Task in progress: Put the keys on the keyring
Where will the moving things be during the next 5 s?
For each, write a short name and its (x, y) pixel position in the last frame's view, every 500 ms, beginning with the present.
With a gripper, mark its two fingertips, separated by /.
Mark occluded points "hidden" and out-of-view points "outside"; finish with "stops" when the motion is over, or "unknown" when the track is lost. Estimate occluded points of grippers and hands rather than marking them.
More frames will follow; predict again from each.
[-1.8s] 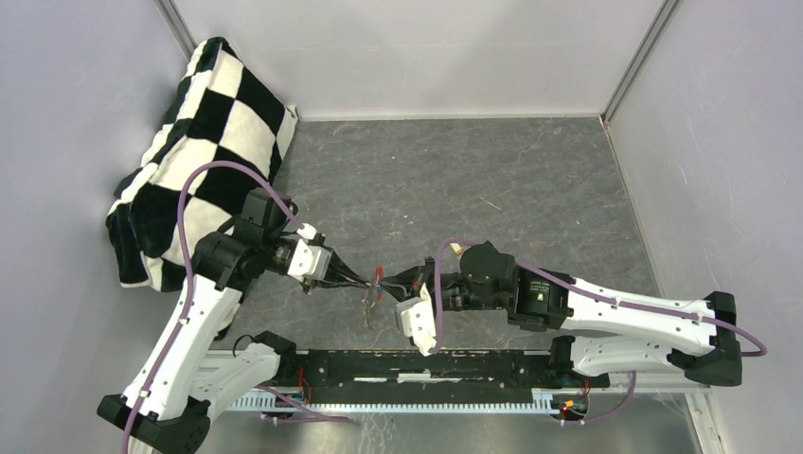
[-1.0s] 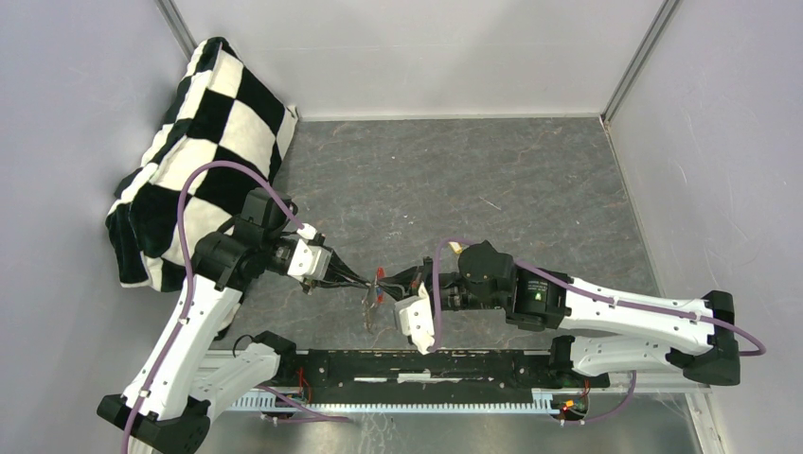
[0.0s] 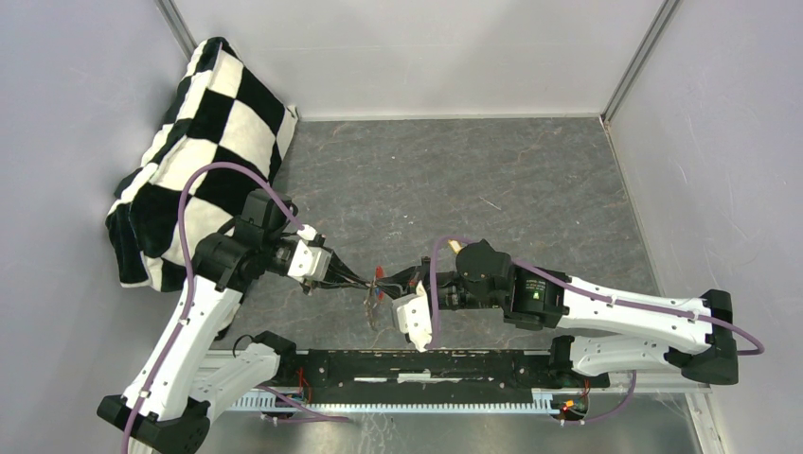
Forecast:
key with blue tag: (378, 286) (378, 286) (378, 286) hidden hidden hidden (370, 283) (370, 281) (383, 283) (398, 285) (406, 285)
robot's left gripper: (369, 287)/(369, 287) (369, 287)/(369, 287) (369, 287)/(369, 287) (368, 289)/(368, 289) (364, 296)/(364, 296) (363, 298)/(363, 298) (363, 297)/(363, 297) (362, 295)/(362, 295) (357, 295)/(357, 295) stops
robot's right gripper: (374, 284)/(374, 284) (375, 282)/(375, 282) (373, 283)/(373, 283) (367, 283)/(367, 283) (353, 284)/(353, 284) (359, 283)/(359, 283) (373, 282)/(373, 282) (372, 293)/(372, 293) (384, 282)/(384, 282) (395, 275)/(395, 275) (405, 276)/(405, 276)

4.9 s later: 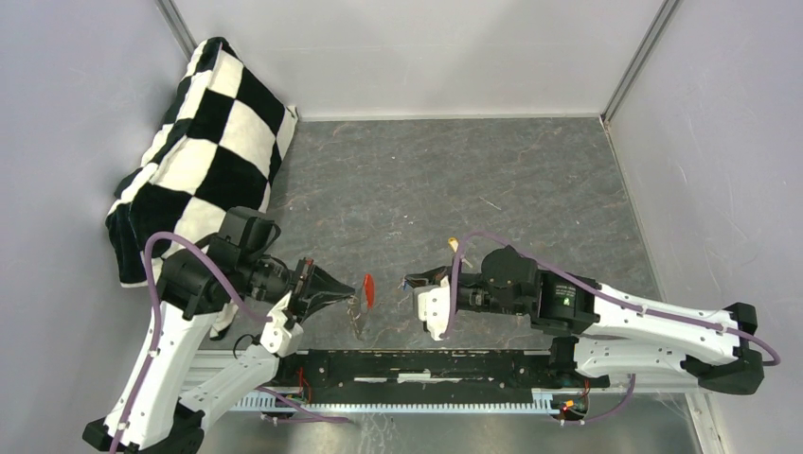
metal keyring holder with red handle: (360, 305) (363, 302) (361, 306) (356, 311) (361, 304) (359, 296) (357, 298) (356, 295) (356, 290) (356, 295) (368, 288)
robot's left gripper: (354, 294)/(354, 294) (357, 290)/(357, 290) (355, 298)/(355, 298) (352, 298)/(352, 298) (351, 296)/(351, 296) (348, 291)/(348, 291) (345, 291)/(345, 291) (347, 284)/(347, 284) (348, 282)/(348, 282) (349, 280)/(349, 280) (351, 274)/(351, 287)
robot's right gripper: (405, 276)/(405, 276) (407, 272)/(407, 272) (414, 281)/(414, 281) (413, 281)/(413, 281) (413, 284)/(413, 284) (407, 288)/(410, 276) (375, 258)/(378, 231) (357, 290)/(355, 268) (350, 284)/(348, 269) (350, 276)/(350, 276) (362, 276)/(362, 276)

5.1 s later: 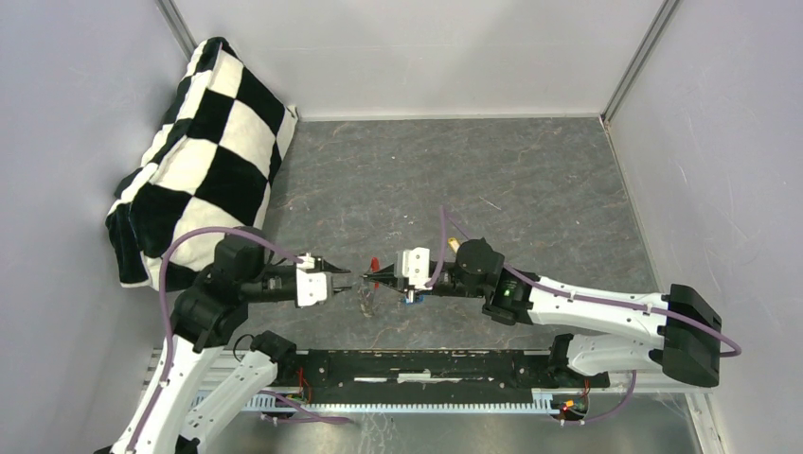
metal keyring holder with red handle: (370, 286) (370, 288) (373, 290) (369, 292) (366, 297) (366, 304) stops
robot's left gripper: (351, 273)/(352, 286) (357, 266)/(359, 292) (360, 282)/(360, 291) (354, 284)/(354, 293) (350, 281)/(350, 289) (345, 276)/(344, 286) (354, 282)/(353, 290) (356, 286)/(355, 294) stops
robot's right gripper: (364, 276)/(364, 276) (360, 280)/(360, 280) (357, 280)/(357, 280) (357, 286)/(357, 286) (357, 289)/(357, 289) (359, 293)/(359, 293) (359, 293)/(359, 293) (358, 291)/(358, 291) (355, 289)/(355, 289) (352, 289)/(352, 289) (355, 299)/(353, 289)

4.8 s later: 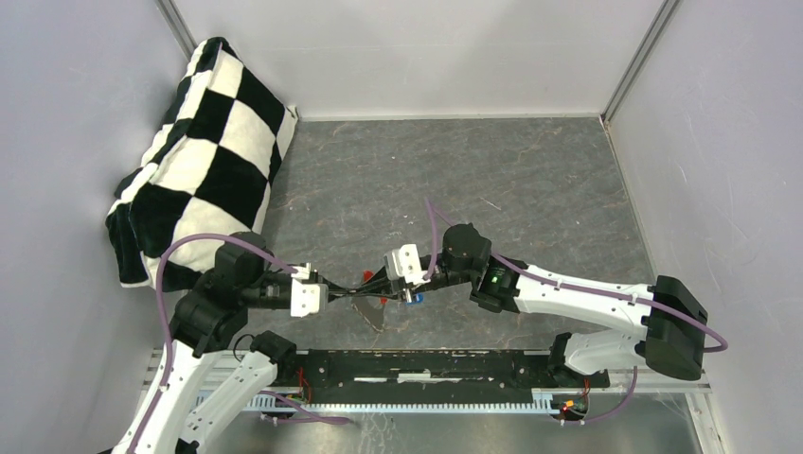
metal keyring holder with red handle: (371, 302) (370, 306) (369, 310) (365, 314) (355, 317) stops
robot's left gripper: (355, 292)/(355, 292) (356, 295)/(356, 295) (355, 300)/(355, 300) (355, 298)/(355, 298) (351, 309)/(351, 309) stops
robot's right gripper: (353, 294)/(353, 293) (370, 293)/(369, 274) (376, 290)/(376, 274) (387, 279)/(390, 256) (409, 306)/(412, 290) (402, 299)/(406, 289) (400, 298)/(403, 291) (401, 300)/(404, 295) stops

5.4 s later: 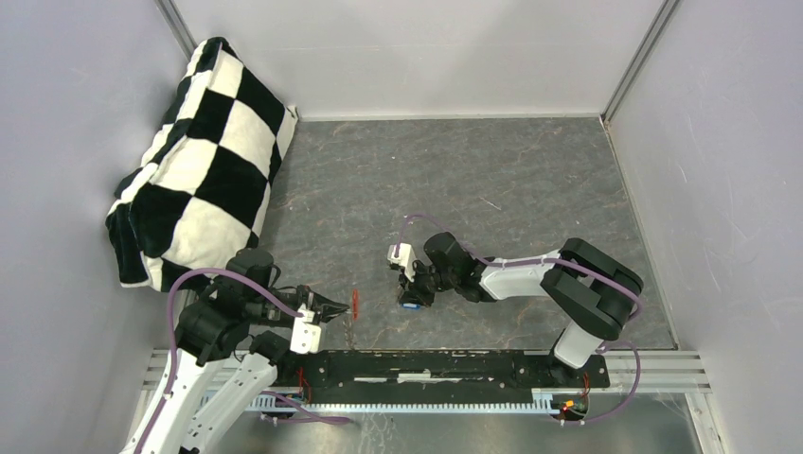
metal keyring holder with red handle: (353, 319) (353, 317) (354, 316) (361, 313) stops
key with blue tag: (410, 303) (403, 298) (395, 293) (391, 289) (387, 291) (381, 295) (375, 299) (373, 299) (371, 299) (367, 298) (363, 297)
robot's left gripper: (349, 309)/(349, 309) (349, 309)/(349, 309) (350, 308)/(350, 308) (360, 304)/(360, 304) stops
robot's right gripper: (399, 299)/(399, 299) (398, 302)/(399, 299) (397, 293)/(397, 293) (387, 268)/(387, 268) (387, 282)/(387, 282) (380, 297)/(380, 297) (375, 300)/(375, 300) (372, 300)/(372, 300) (370, 300)/(370, 300) (367, 300)/(367, 300) (364, 301)/(364, 301)

